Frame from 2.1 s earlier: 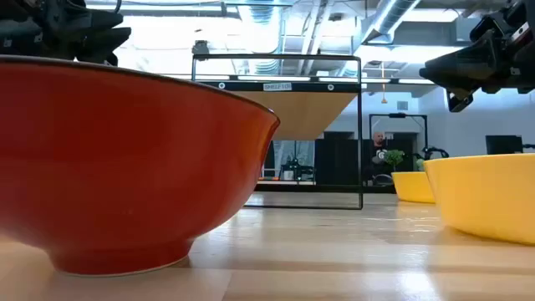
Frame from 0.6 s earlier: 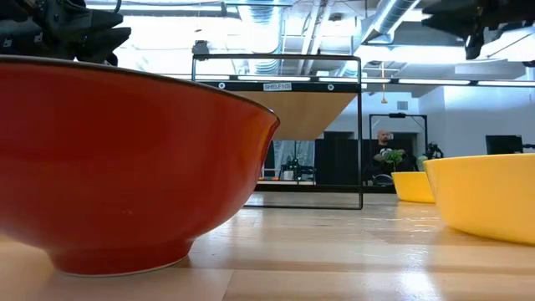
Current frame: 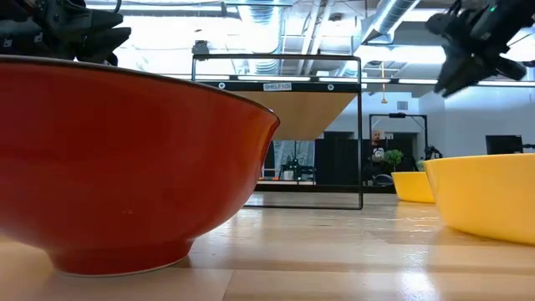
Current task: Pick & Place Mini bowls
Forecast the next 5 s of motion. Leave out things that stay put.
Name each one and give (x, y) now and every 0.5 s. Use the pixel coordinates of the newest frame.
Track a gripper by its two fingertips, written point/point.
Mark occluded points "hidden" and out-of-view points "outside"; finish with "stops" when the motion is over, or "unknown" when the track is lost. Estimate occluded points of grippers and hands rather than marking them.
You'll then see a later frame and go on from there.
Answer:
small yellow bowl: (427, 187) (427, 187) (427, 187) (427, 187) (427, 187) (429, 174) (419, 130) (356, 50) (301, 29) (273, 60) hidden
robot's right gripper: (435, 95)/(442, 98) (443, 125)/(451, 126) (448, 162)/(464, 163) (446, 178)/(460, 178) (449, 187)/(459, 186) (459, 185)/(460, 185) (432, 119)/(432, 119) (366, 50)/(366, 50) (307, 46)/(307, 46) (286, 81)/(286, 81) (298, 108)/(298, 108)

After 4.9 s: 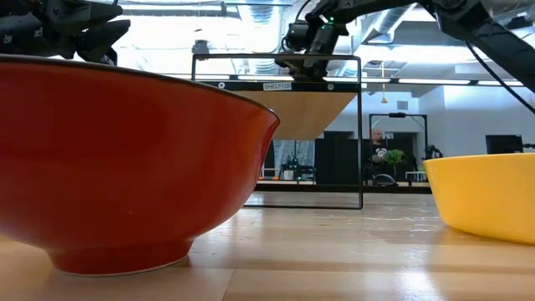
robot's left gripper: (138, 29)/(130, 20) (138, 28)/(130, 19) (137, 27)/(129, 17) (137, 27)/(129, 17) (137, 26)/(129, 17) (137, 26)/(129, 17) (137, 26)/(129, 16) (136, 20)/(128, 9) outside outside outside
robot's right gripper: (297, 107)/(297, 107) (298, 107)/(298, 107) (295, 106)/(295, 106) (293, 116)/(293, 116) (294, 116)/(296, 117) (292, 109)/(297, 111) (300, 66)/(304, 70) (307, 71)/(309, 74) (354, 58)/(356, 63) (399, 38)/(399, 45) (430, 47)/(428, 54)

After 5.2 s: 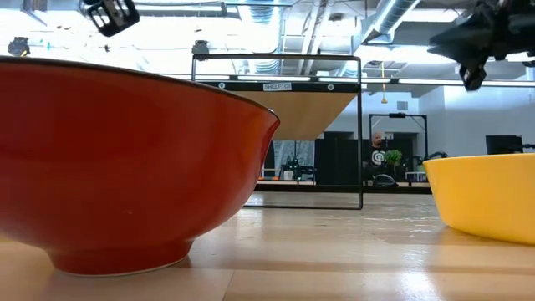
robot's right gripper: (427, 46)/(425, 54) (426, 49)/(425, 56) (418, 70)/(415, 77) (422, 67)/(418, 72) stops

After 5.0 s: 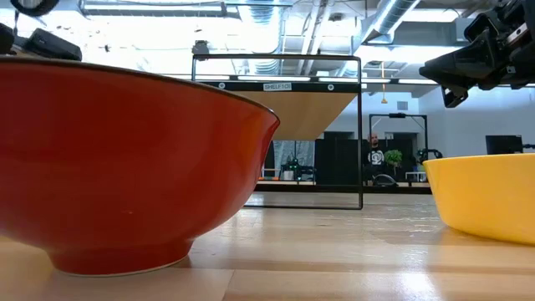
small yellow bowl: hidden hidden hidden hidden hidden (112, 29) (177, 8) (198, 1) hidden hidden hidden
robot's left gripper: outside outside outside outside outside (124, 5)/(124, 5) outside outside outside outside outside

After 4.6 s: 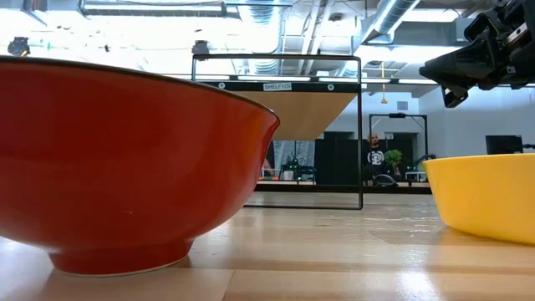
small yellow bowl: hidden hidden (268, 0) (277, 27) (283, 62) (283, 79) (282, 84) (282, 86) stops
robot's left gripper: outside outside outside (289, 25)/(289, 25) (289, 67)/(289, 67) (286, 91)/(286, 91) (279, 94)/(279, 94) (280, 94)/(280, 94) (282, 93)/(281, 93) (282, 91)/(280, 91) (287, 65)/(286, 65)

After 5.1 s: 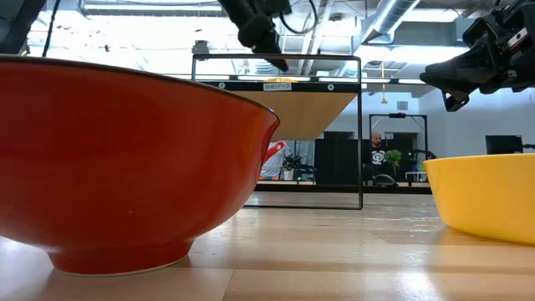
robot's left gripper: (289, 73)/(288, 73) (289, 68)/(289, 70) (282, 93)/(282, 94) (266, 28)/(268, 27) outside (177, 6)/outside (168, 35)/(160, 18) (143, 57)/(133, 41) (126, 55)/(113, 39) (119, 50)/(103, 35) (119, 55)/(103, 40)
robot's right gripper: (425, 72)/(420, 78) (425, 72)/(420, 78) (425, 72)/(420, 78) (425, 72)/(420, 78) (424, 65)/(420, 73) (423, 65)/(420, 74) (435, 27)/(429, 37) outside (421, 3)/(417, 15) (479, 74)/(474, 86) outside

